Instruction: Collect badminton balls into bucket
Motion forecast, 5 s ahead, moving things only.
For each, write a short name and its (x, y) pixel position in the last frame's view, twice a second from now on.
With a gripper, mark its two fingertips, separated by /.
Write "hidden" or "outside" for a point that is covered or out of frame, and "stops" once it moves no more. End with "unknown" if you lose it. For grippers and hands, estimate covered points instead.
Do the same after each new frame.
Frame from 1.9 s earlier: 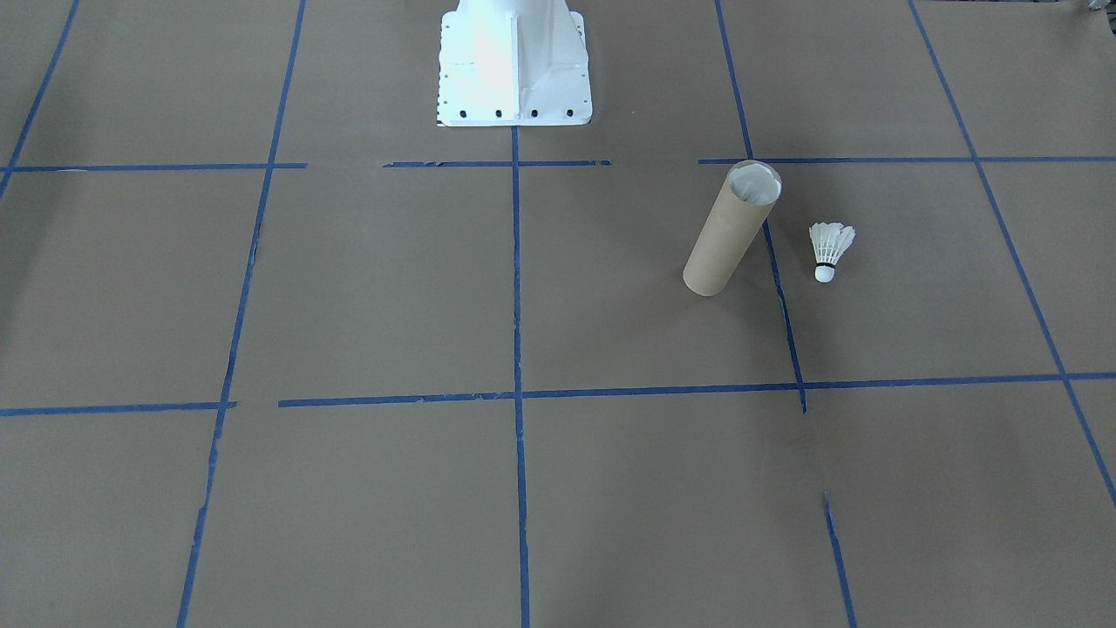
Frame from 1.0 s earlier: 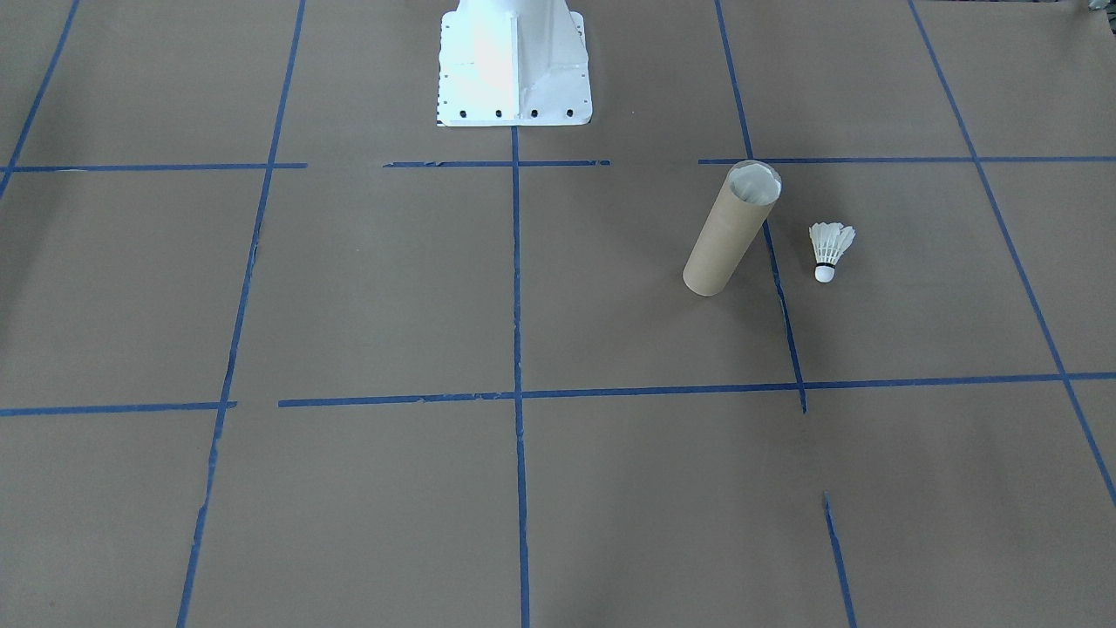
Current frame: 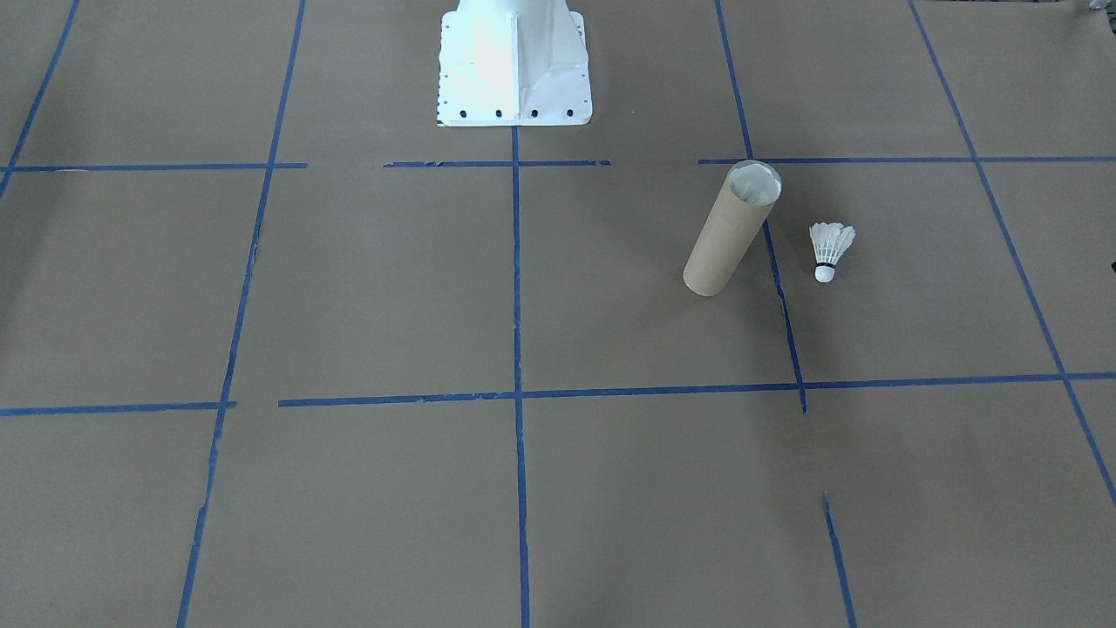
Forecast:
black robot gripper: outside (1006, 258)/(1053, 256) (960, 251)/(992, 244) (909, 244)/(924, 231) (863, 237)/(865, 219) (845, 238)/(845, 215) (841, 242)/(839, 221) (836, 246)/(832, 226) stops

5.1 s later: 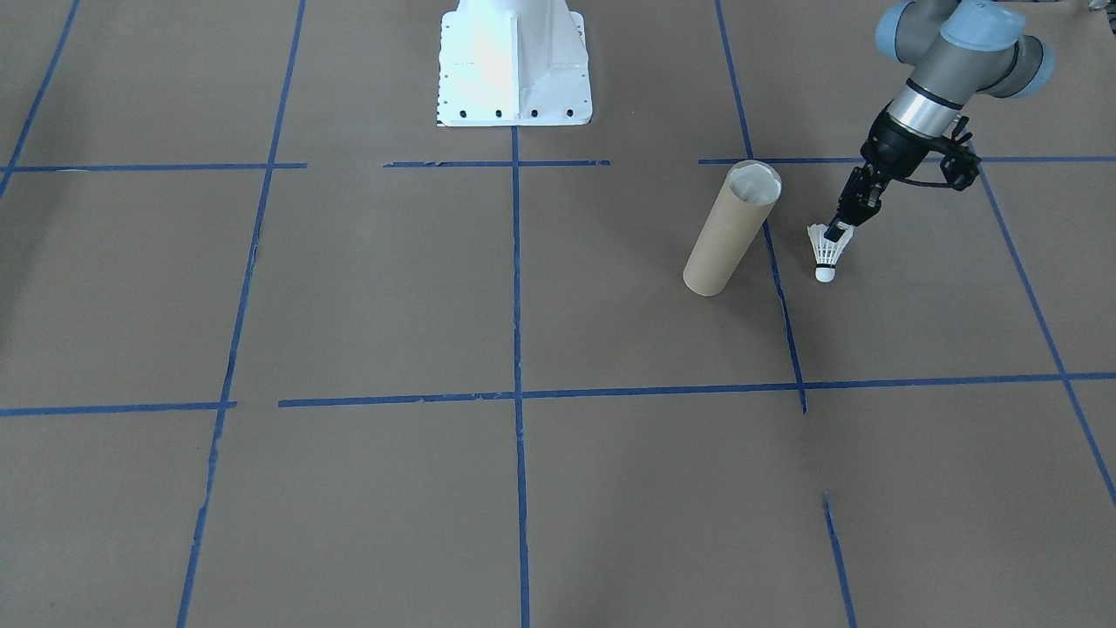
white badminton shuttlecock: (828, 248) (826, 225) (826, 202) (843, 178) (859, 154) (863, 139) (840, 142) (813, 146) (786, 150) (768, 159) (761, 173)
black robot gripper: (830, 239)/(834, 230) (825, 217)/(828, 208) (821, 195)/(824, 186) (834, 167)/(839, 159) (847, 139)/(854, 131) (846, 123)/(854, 116) (819, 129)/(827, 122) (794, 136)/(803, 128) (770, 143)/(779, 133) (755, 147)/(767, 139) (748, 148)/(765, 146)

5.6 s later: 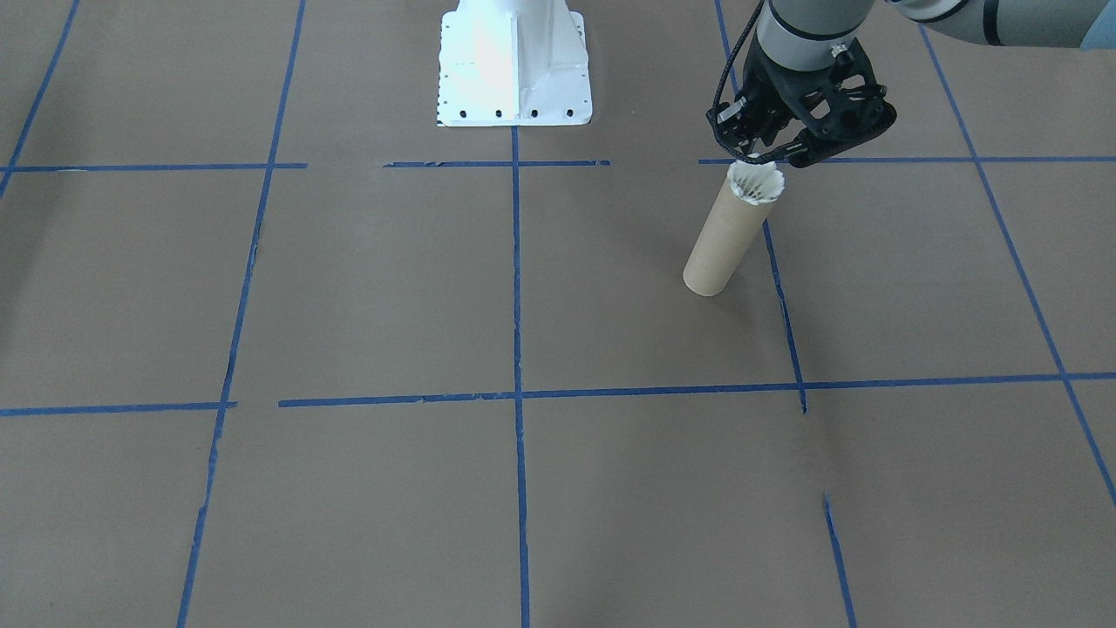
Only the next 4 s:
black robot gripper: (739, 150)/(764, 153) (763, 148)/(780, 143) (798, 150)/(809, 136) (959, 190)/(969, 174) (1093, 222)/(1103, 205) (1103, 211)/(1111, 200) outside outside outside

